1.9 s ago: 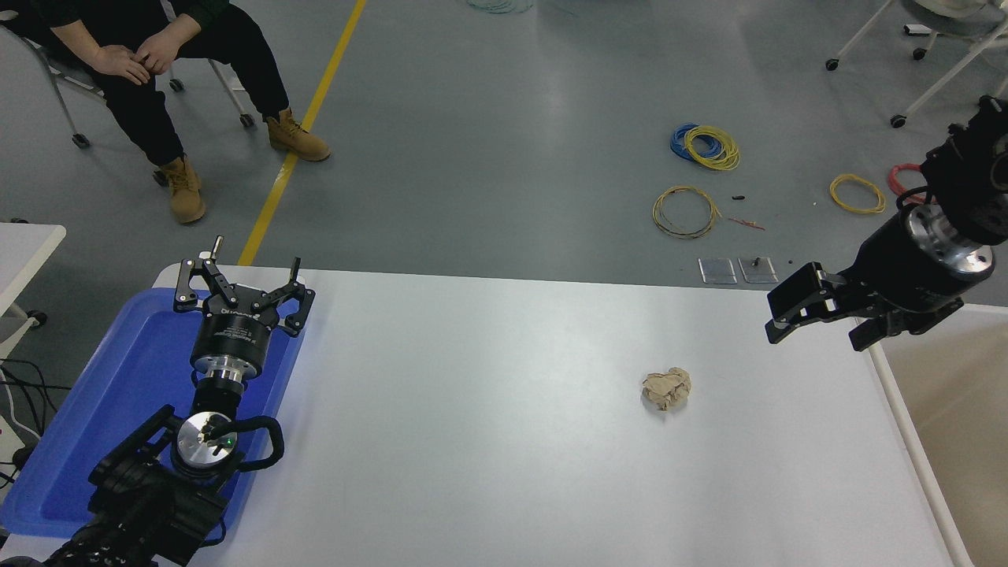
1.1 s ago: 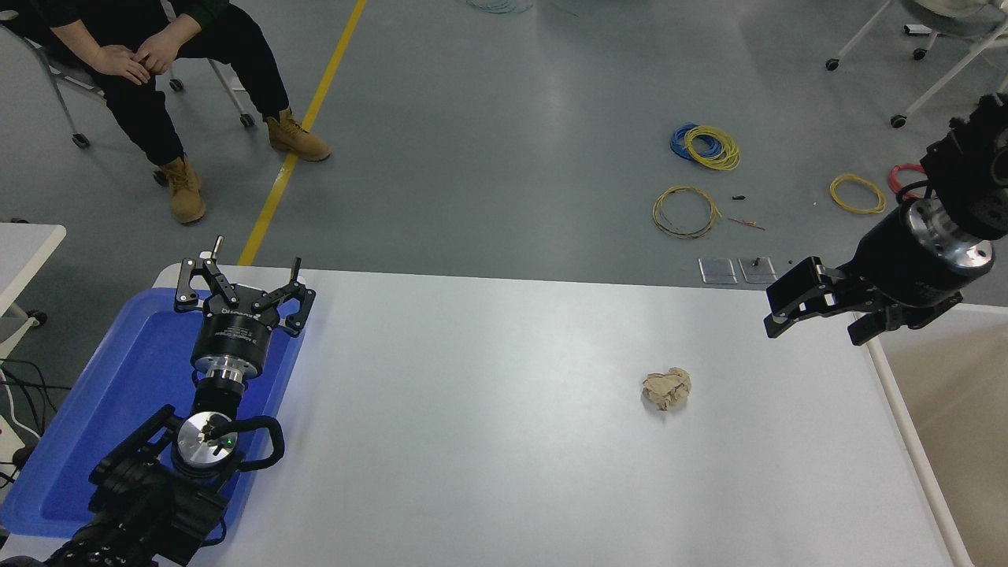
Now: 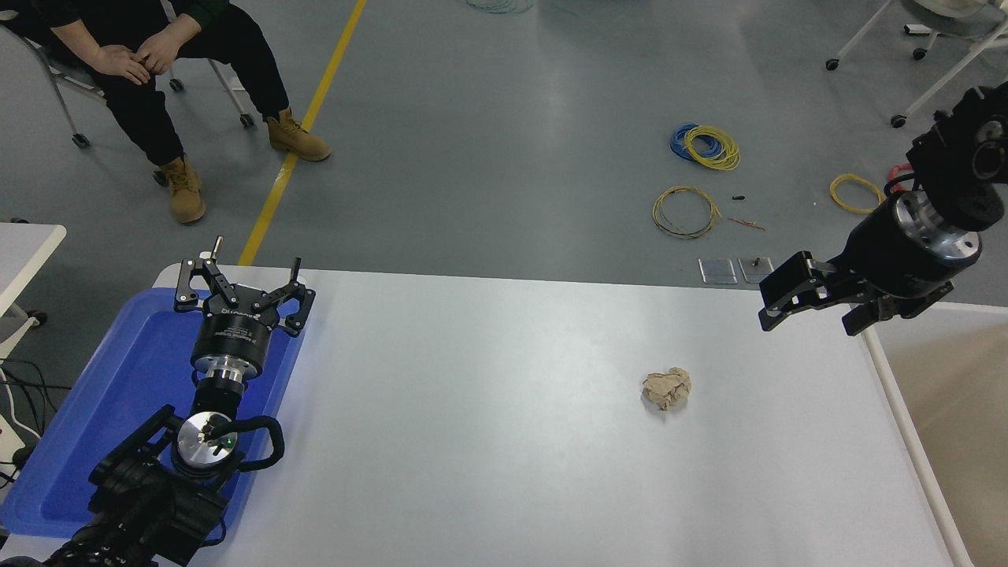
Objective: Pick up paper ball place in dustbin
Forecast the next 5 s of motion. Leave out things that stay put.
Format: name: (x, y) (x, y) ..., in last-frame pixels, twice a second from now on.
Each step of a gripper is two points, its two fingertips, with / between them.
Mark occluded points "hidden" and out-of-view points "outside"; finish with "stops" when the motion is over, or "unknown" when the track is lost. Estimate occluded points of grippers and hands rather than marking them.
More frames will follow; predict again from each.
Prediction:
robot's right gripper: (768, 321)/(845, 326) (766, 322)/(843, 327) (752, 295)/(827, 304) (709, 295)/(778, 296) (652, 308)/(713, 303) (615, 353)/(672, 350) (621, 360)/(676, 359) (629, 362)/(683, 361) (636, 371)/(690, 371) (639, 386)/(689, 383) (655, 394)/(655, 394)

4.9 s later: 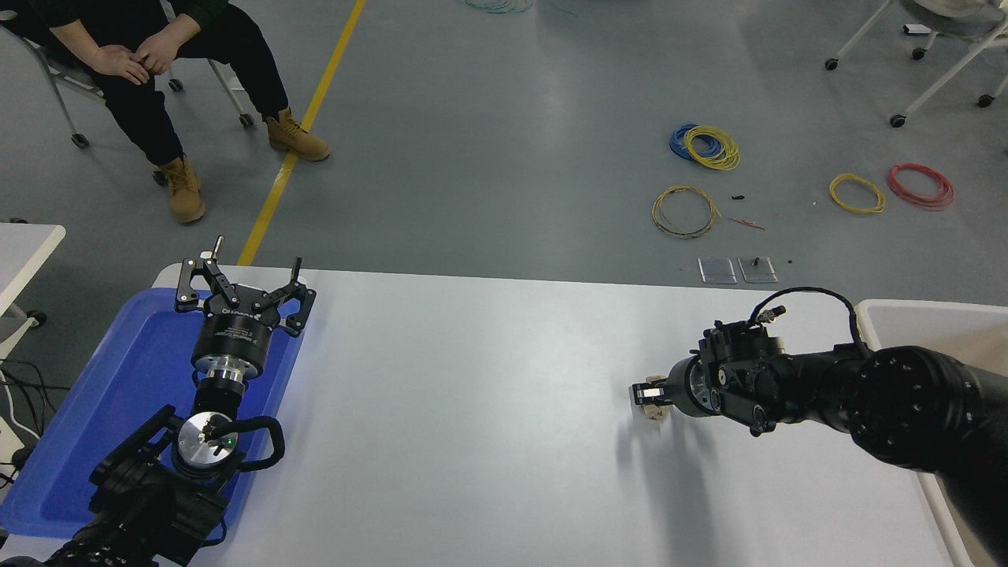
crumpled brown paper ball: (655, 398) (663, 381) (702, 322) (743, 265) (784, 229) (819, 226) (901, 230) hidden hidden (999, 416) hidden
robot's right gripper: (656, 394)/(656, 394) (664, 377)/(664, 377) (699, 317)/(699, 317) (744, 251)/(744, 251) (785, 220)/(785, 220) (813, 216)/(813, 216) (979, 249)/(979, 249) outside outside outside (979, 394)/outside

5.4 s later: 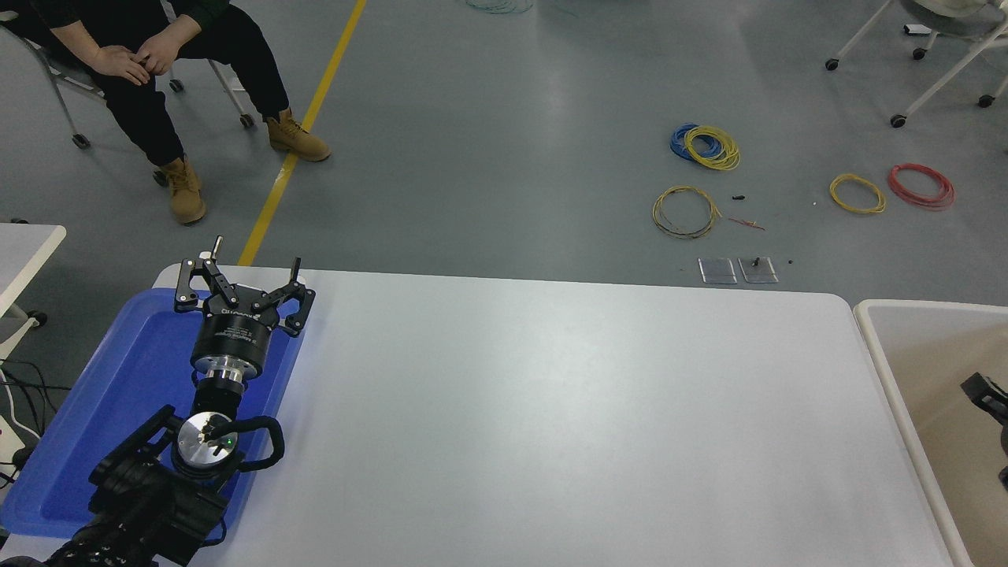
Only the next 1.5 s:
robot's right gripper: (991, 384)/outside (968, 292)/(994, 349) (901, 178)/(876, 236) (901, 161)/(846, 211)

